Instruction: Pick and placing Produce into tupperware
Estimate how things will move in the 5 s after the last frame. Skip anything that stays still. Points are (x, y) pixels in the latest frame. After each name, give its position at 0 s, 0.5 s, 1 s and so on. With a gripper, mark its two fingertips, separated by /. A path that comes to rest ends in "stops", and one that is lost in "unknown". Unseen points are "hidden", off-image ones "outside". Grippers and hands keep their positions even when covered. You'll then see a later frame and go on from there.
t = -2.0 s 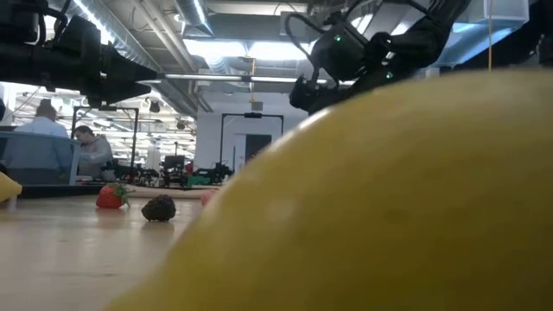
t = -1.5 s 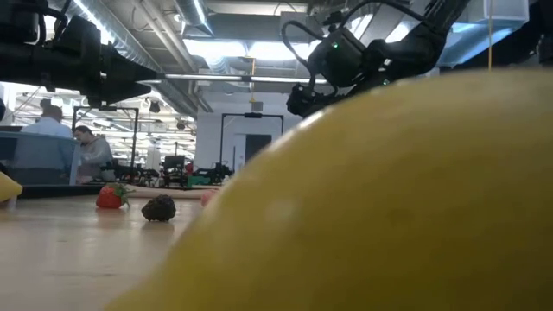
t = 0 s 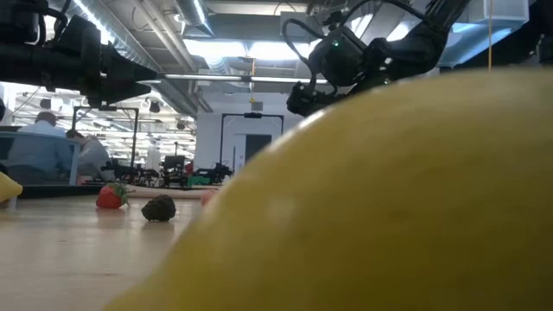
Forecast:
robot's right gripper: (273, 186)/(275, 186) (273, 185)/(275, 186) (274, 186)/(274, 186) (275, 184)/(275, 184) (318, 110)/(318, 110) (329, 163)/(329, 163) (328, 166)/(333, 166) (311, 110)/(317, 121) (302, 102)/(310, 114) (314, 163)/(324, 170) (288, 205)/(302, 205)

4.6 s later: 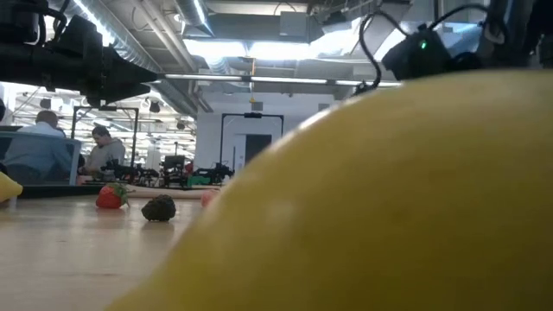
yellow lemon: (404, 226) (404, 226) (404, 226) (405, 227) (405, 228) (409, 234) stops
robot's right gripper: (310, 170)/(321, 177) (289, 206)/(303, 206) (304, 219)/(310, 218) (305, 212)/(308, 212) (317, 113)/(319, 114) (353, 132)/(356, 133) (362, 175)/(365, 175) (358, 177)/(366, 178) (339, 125)/(348, 128) (344, 62)/(348, 70) (354, 42)/(355, 54)

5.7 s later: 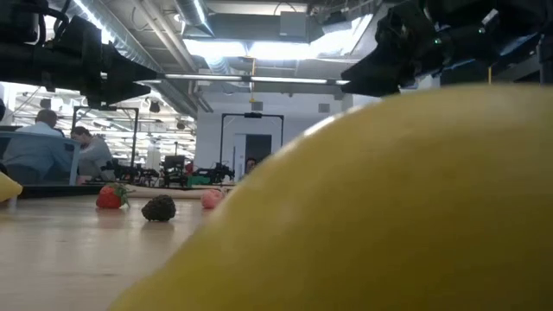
robot's left gripper: (151, 89)/(156, 76) (151, 83)/(156, 69) (151, 81)/(155, 66) (152, 80)/(155, 65) (152, 72)/(157, 52) (197, 77)/(209, 61) (255, 90)/(261, 78) (272, 149)/(282, 141) (266, 172)/(282, 170) (260, 191)/(280, 189) (265, 198)/(283, 197)
robot's right gripper: (339, 81)/(339, 92) (339, 82)/(339, 93) (339, 82)/(339, 93) (340, 82)/(339, 93) (340, 83)/(339, 93) (339, 81)/(339, 92) (357, 64)/(355, 76) (360, 56)/(357, 70) stops

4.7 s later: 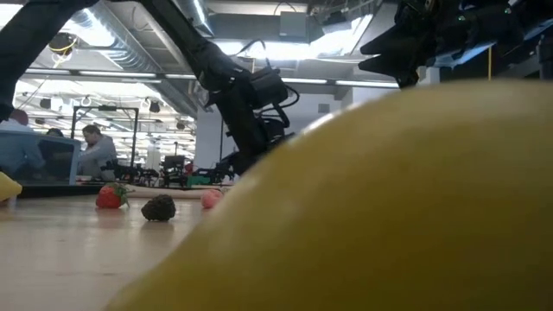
small red berry: hidden hidden hidden hidden (301, 83) (318, 53) (326, 39) (329, 35) (332, 30) (332, 34) (336, 66)
robot's left gripper: (264, 190)/(284, 188) (265, 202)/(283, 201) (267, 202)/(278, 202) (275, 189)/(281, 186) (306, 85)/(308, 82) (325, 45)/(328, 42) (332, 37)/(335, 33) (333, 33)/(337, 29) (333, 33)/(337, 30) (332, 34)/(337, 29) (319, 52)/(332, 38)
robot's right gripper: (359, 54)/(357, 68) (359, 53)/(357, 67) (359, 53)/(357, 67) (359, 52)/(358, 69) (354, 58)/(357, 77) (349, 41)/(350, 68) (349, 14)/(347, 62) (334, 9)/(333, 56) (323, 11)/(323, 40) (323, 23)/(323, 35) (326, 65)/(328, 74)

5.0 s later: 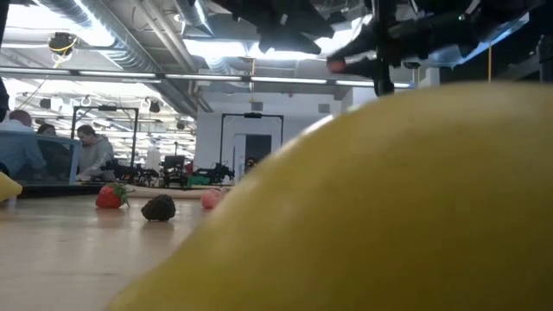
robot's left gripper: (319, 52)/(332, 38) (275, 93)/(291, 83) (269, 99)/(285, 89) (264, 102)/(279, 94) (232, 125)/(246, 121) (213, 134)/(230, 131) (219, 163)/(227, 162) (214, 188)/(219, 190) (213, 193)/(217, 194) (213, 202)/(216, 203) (213, 202)/(215, 203)
robot's right gripper: (326, 65)/(328, 74) (347, 121)/(351, 127) (345, 152)/(351, 154) (339, 165)/(349, 167) (333, 129)/(349, 139) (344, 58)/(357, 75) (345, 68)/(358, 83) (342, 66)/(356, 82) (338, 60)/(351, 77) stops

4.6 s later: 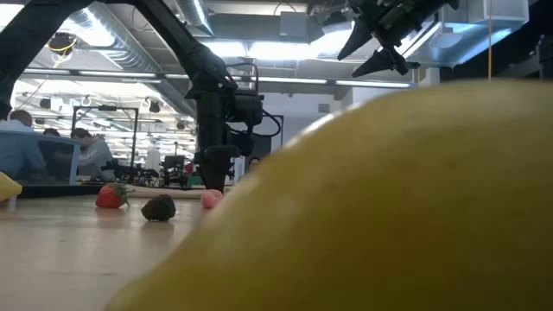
robot's left gripper: (213, 202)/(216, 203) (212, 202)/(214, 204) (225, 187)/(228, 187) (267, 128)/(270, 127) (308, 47)/(310, 43) (309, 35)/(313, 34) stops
robot's right gripper: (338, 60)/(351, 77) (338, 60)/(351, 77) (336, 52)/(348, 74) (334, 53)/(346, 75) (326, 42)/(336, 66) (315, 14)/(321, 42) (306, 8)/(311, 37) (306, 10)/(310, 33) (306, 13)/(310, 36) (305, 11)/(311, 41) (306, 16)/(312, 46)

